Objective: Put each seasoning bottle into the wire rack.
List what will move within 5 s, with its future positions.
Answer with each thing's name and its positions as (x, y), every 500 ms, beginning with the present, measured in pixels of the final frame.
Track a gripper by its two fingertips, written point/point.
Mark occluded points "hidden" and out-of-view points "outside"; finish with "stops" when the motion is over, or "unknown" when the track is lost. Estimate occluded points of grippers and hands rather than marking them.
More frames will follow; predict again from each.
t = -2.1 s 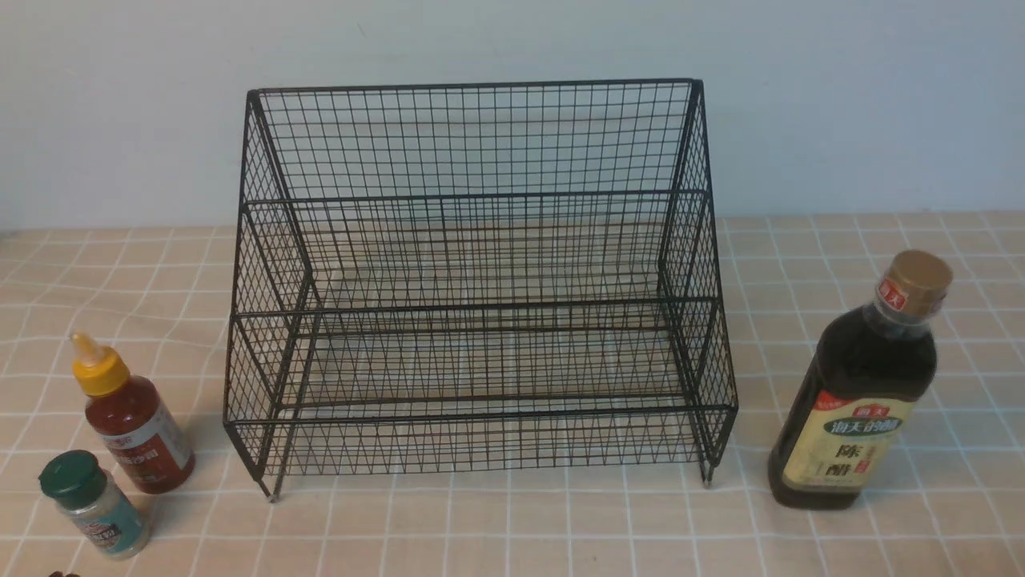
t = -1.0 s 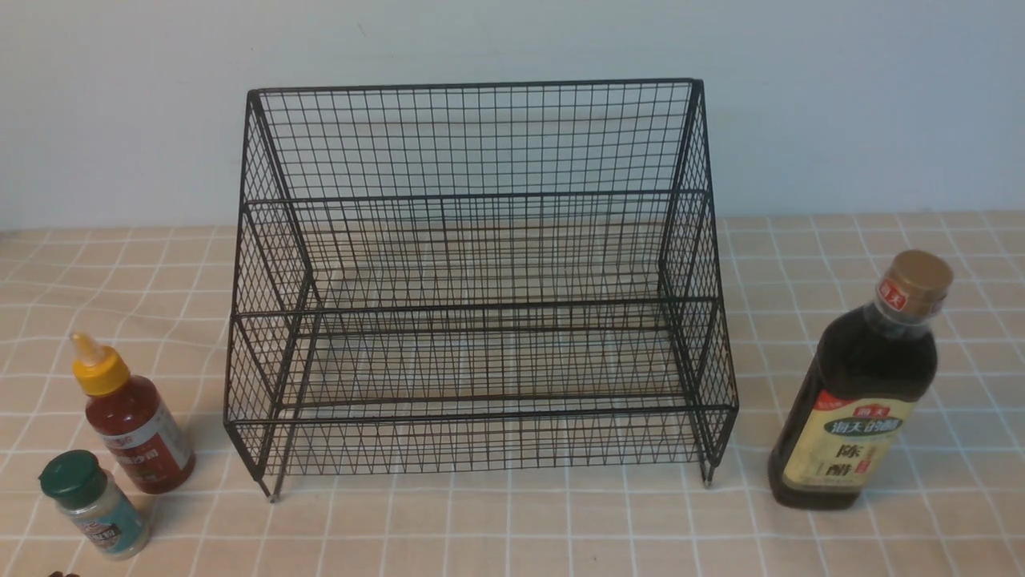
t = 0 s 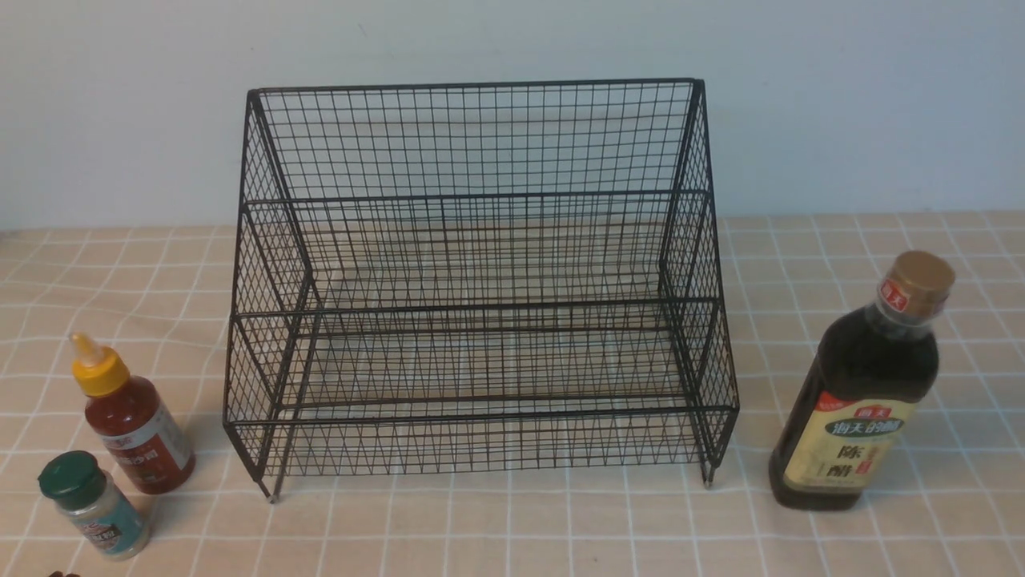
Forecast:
dark vinegar bottle: (855, 393) (855, 393) (855, 393) (920, 238) (933, 90) (830, 90) (692, 122) (703, 112) (690, 139) (675, 180) (657, 216)
robot's right gripper: outside outside (848, 278)/(923, 255) (890, 240)/(938, 225) outside outside outside outside outside (647, 62)/(683, 45) (633, 109)/(666, 92)

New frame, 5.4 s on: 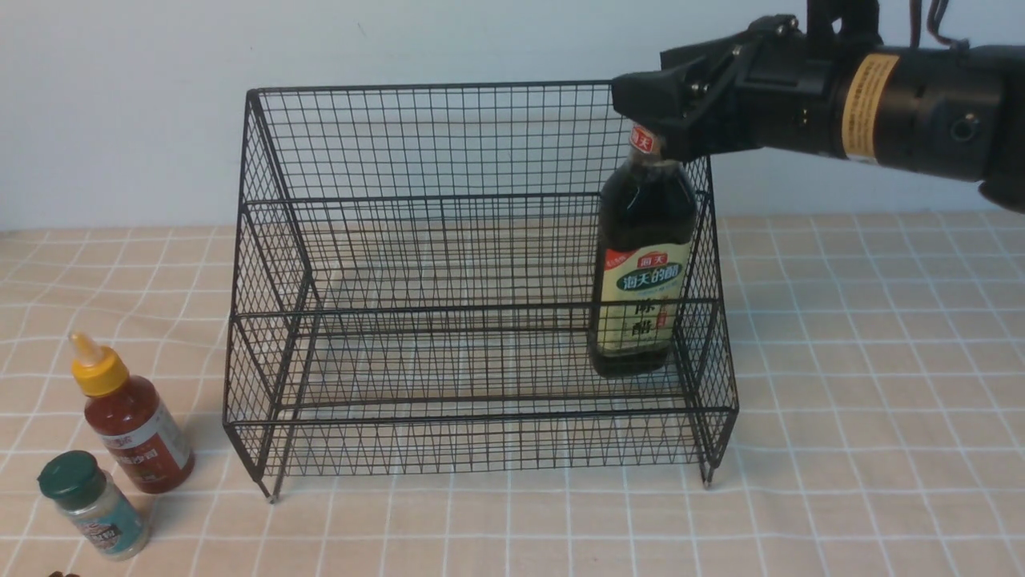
robot's right gripper: (626, 93)/(666, 72) (650, 50)/(693, 29) outside outside (976, 153)/(976, 153) outside outside outside outside stops

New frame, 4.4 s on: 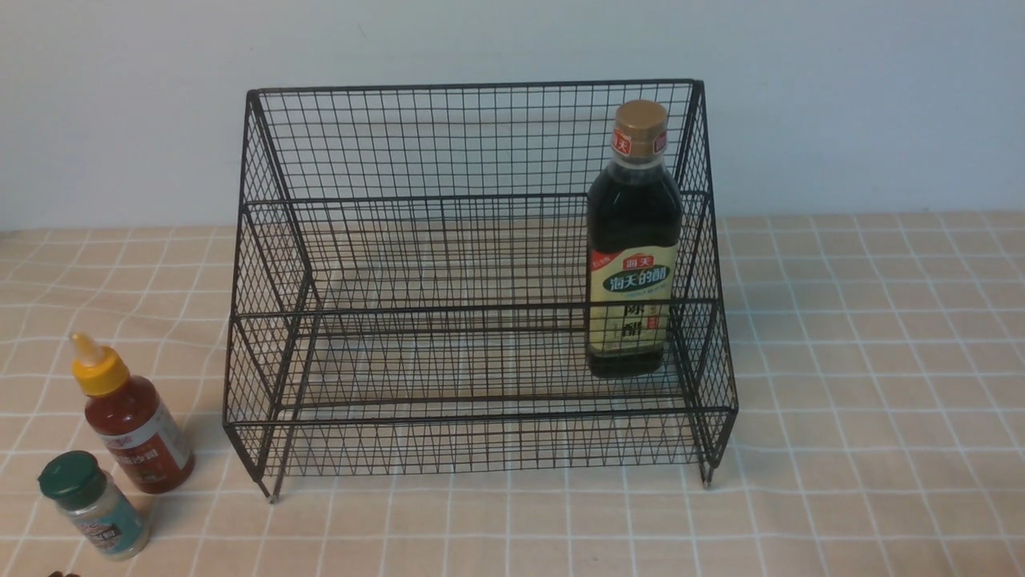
red sauce bottle with yellow cap: (133, 422) (133, 422) (133, 422) (133, 422) (133, 422) (133, 422) (133, 422) (133, 422) (133, 422) (133, 422) (121, 384)
robot's left gripper: outside outside (75, 575)/(75, 575) outside (36, 387)/(36, 387) (150, 508)/(150, 508) (71, 340)/(74, 340) (67, 293)/(112, 303) (50, 325)/(129, 329) (71, 359)/(146, 363) (77, 375)/(146, 379)

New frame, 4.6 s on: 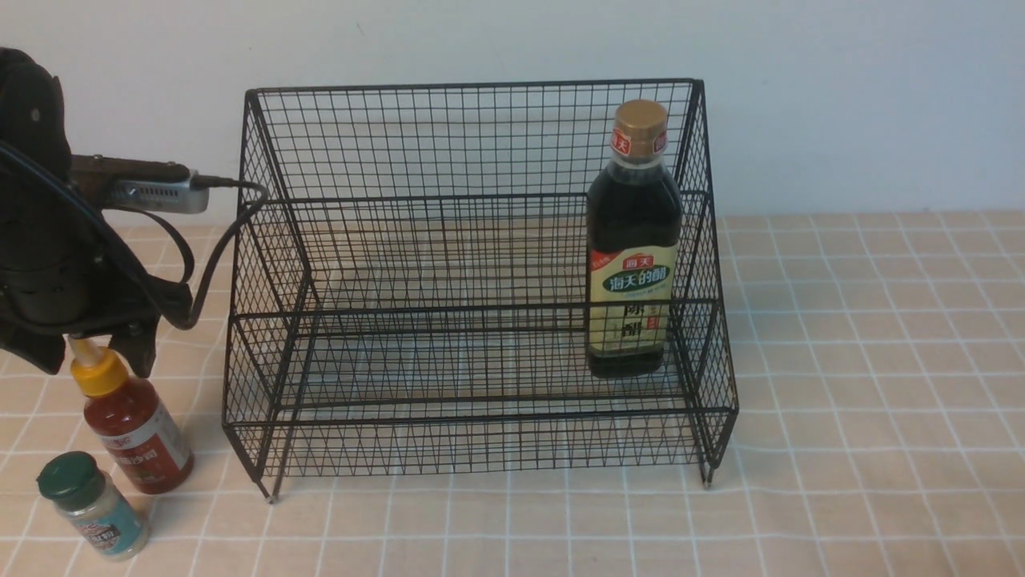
red sauce bottle with yellow cap: (133, 422) (118, 374) (103, 327) (120, 281) (241, 259) (269, 287) (300, 333) (328, 385) (348, 386) stops
robot's left gripper: (70, 362)/(145, 366) (82, 376)/(141, 379) (83, 367)/(129, 369) (34, 196)/(89, 196) (194, 192)/(246, 195) (225, 220)/(275, 224) (266, 269)/(311, 274) (301, 321)/(343, 325) (320, 325)/(364, 329) (311, 286)/(366, 294) (40, 196)/(40, 196)

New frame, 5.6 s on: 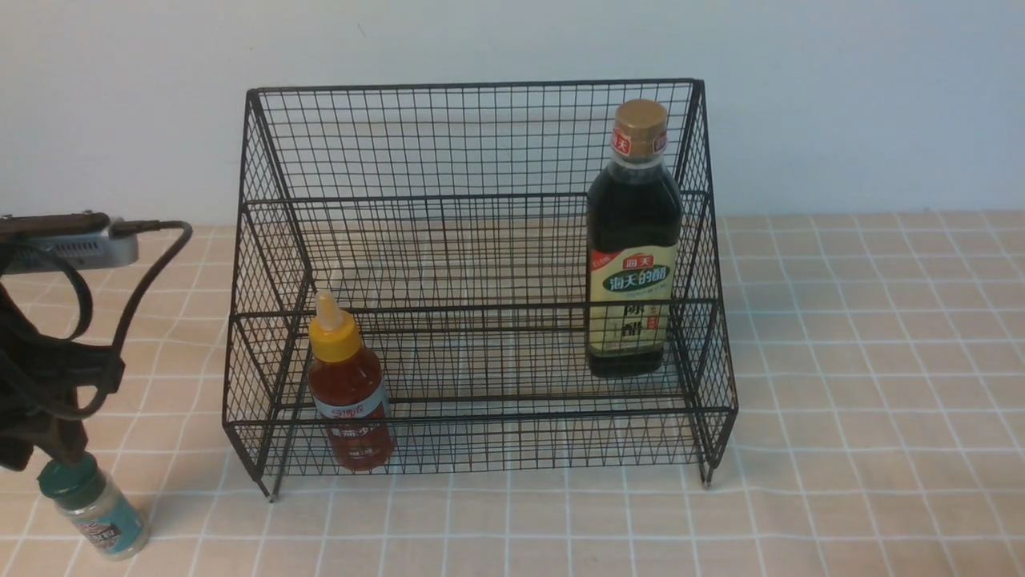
small shaker with green cap: (93, 505) (93, 505) (91, 490) (79, 413) (136, 213) (292, 247) (307, 295) (313, 305) (319, 314) (324, 324) (326, 331)
robot's left gripper: (32, 454)/(66, 451) (25, 465)/(107, 463) (40, 490)/(113, 487) (38, 469)/(91, 465) (69, 162)/(128, 159) (254, 229)/(304, 231) (281, 282)/(326, 285) (291, 301)/(335, 305) (296, 306)/(340, 310) (298, 306)/(342, 309) (291, 313)/(351, 318)

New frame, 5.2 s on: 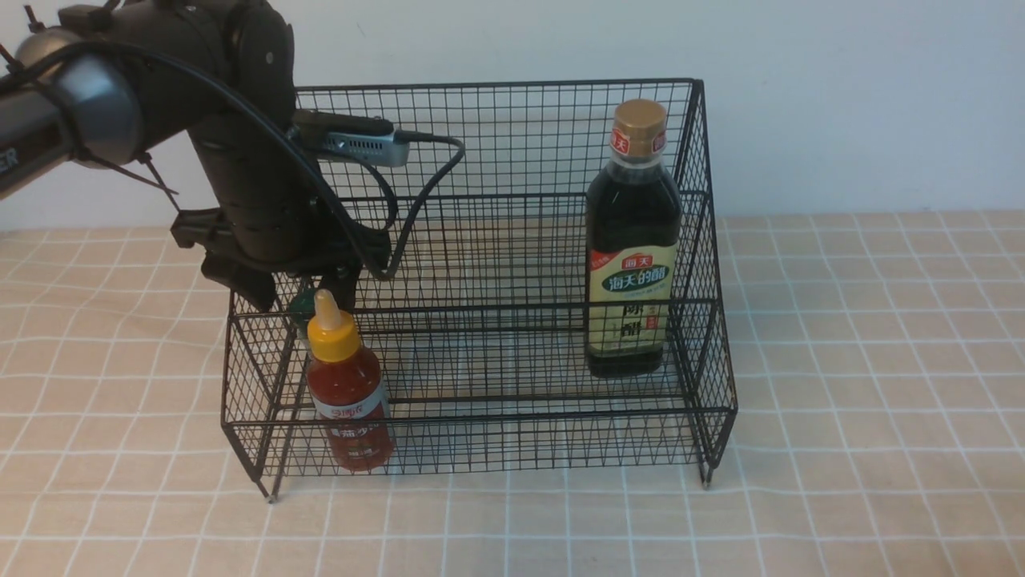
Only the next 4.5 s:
robot's left gripper: (280, 310)/(345, 317) (276, 161)/(340, 169) (79, 16)/(79, 16) outside outside outside (32, 573)/(32, 573) outside stops

